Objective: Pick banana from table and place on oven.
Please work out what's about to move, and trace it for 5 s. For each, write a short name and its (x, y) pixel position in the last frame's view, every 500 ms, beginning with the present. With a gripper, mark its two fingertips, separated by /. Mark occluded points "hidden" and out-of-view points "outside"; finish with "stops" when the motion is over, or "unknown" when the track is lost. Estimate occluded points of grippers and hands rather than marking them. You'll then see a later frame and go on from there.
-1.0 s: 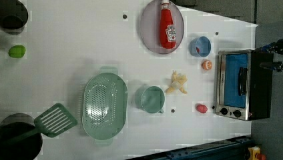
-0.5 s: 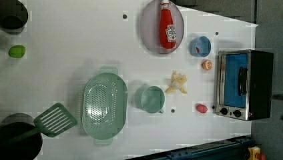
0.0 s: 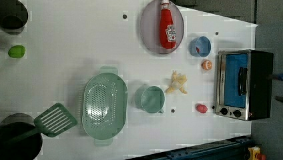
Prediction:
peeled toy banana: (177, 83) (177, 83) (177, 83) (176, 83) (175, 83) (180, 82) (190, 83) hidden hidden (271, 83) (266, 87)
black two-finger gripper: (267, 77)/(272, 97) (208, 80)/(218, 96) (190, 80)/(201, 94) (177, 82)/(187, 94) (171, 86)/(179, 93) (176, 85)/(182, 90) (185, 85)/(191, 90) outside outside (269, 84)/(275, 90) outside

